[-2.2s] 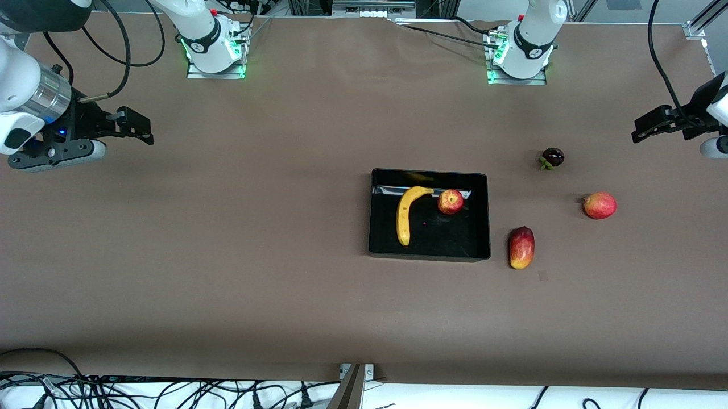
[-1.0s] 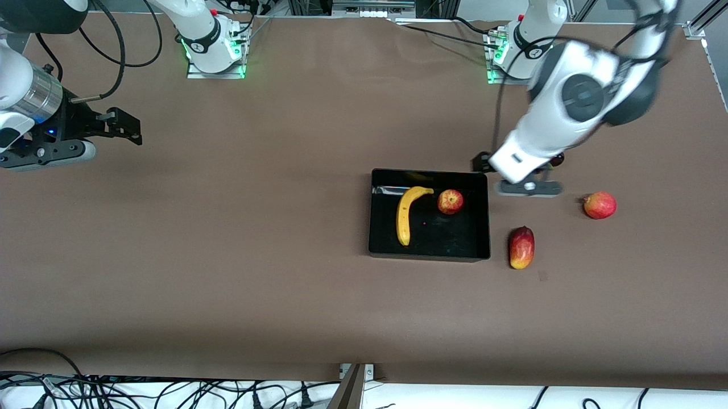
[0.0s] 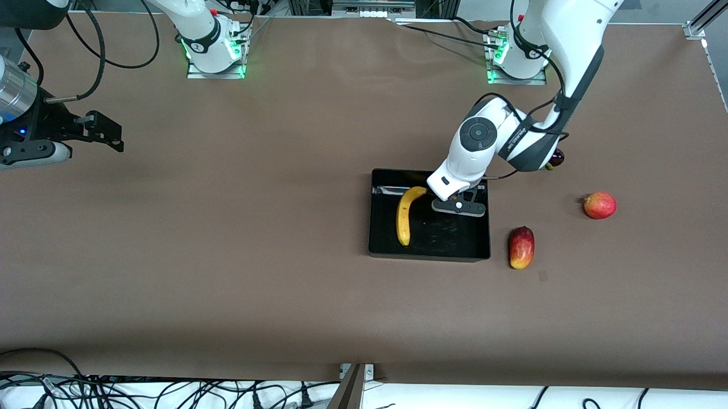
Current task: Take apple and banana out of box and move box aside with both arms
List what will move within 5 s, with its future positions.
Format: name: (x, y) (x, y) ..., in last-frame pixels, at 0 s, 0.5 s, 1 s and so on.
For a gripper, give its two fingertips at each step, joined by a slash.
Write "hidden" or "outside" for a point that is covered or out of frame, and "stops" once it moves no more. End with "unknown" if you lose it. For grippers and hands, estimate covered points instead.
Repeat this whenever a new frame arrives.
yellow banana: (408, 212) (408, 212) (408, 212) (408, 212) (408, 212) (408, 212) (408, 212) (408, 212) (421, 216) (442, 223) (463, 230)
robot's left gripper: (437, 197)/(467, 201) (440, 202)/(460, 205) (460, 203)/(483, 205) (544, 192)/(566, 201) (522, 183)/(542, 193) (516, 193)/(546, 207) (461, 192)/(495, 197) (401, 202)/(430, 202) (403, 212)/(430, 216) (411, 216)/(421, 218) (430, 219)/(442, 220)
robot's right gripper: (81, 155)/(126, 150) (82, 158)/(127, 152) (87, 160)/(132, 154) (85, 160)/(130, 155) (85, 160)/(130, 155) (85, 160)/(130, 155) (85, 160)/(130, 155) (85, 160)/(130, 155) (87, 169)/(132, 163) (107, 164)/(151, 155) (119, 163)/(162, 151)

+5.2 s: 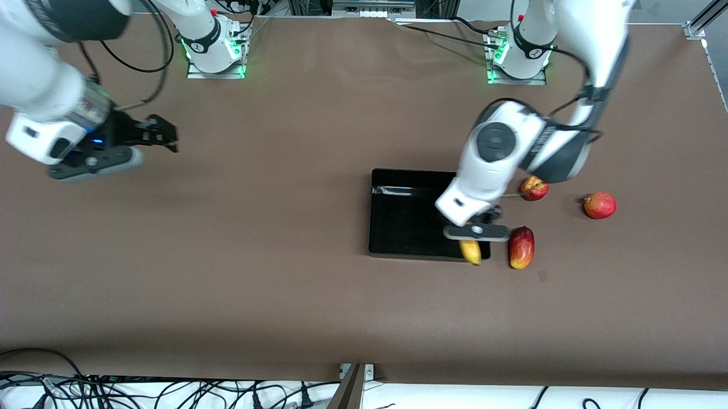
yellow banana: (472, 233) (554, 244) (572, 245) (566, 245) stops
black rectangular box: (429, 215) (429, 215) (429, 215) (429, 215) (429, 215) (402, 222) (307, 225) (228, 222) (203, 213) (209, 213) (214, 212)
robot's left gripper: (455, 225)/(468, 225) (556, 241)/(569, 244) (559, 243)/(570, 245) (551, 247)/(580, 252) (561, 194)/(600, 199) (608, 145)/(654, 146) (616, 155)/(662, 155) (603, 142)/(650, 143) (609, 139)/(656, 139) (617, 135)/(665, 134) (618, 135)/(666, 133)
robot's right gripper: (135, 161)/(177, 150) (243, 175)/(281, 170) (334, 190)/(366, 192) (363, 194)/(391, 196) (368, 203)/(377, 204) (343, 212)/(345, 212) (246, 229)/(248, 229) (155, 221)/(157, 221) (152, 210)/(154, 209) (154, 213)/(161, 212) (101, 193)/(135, 184)

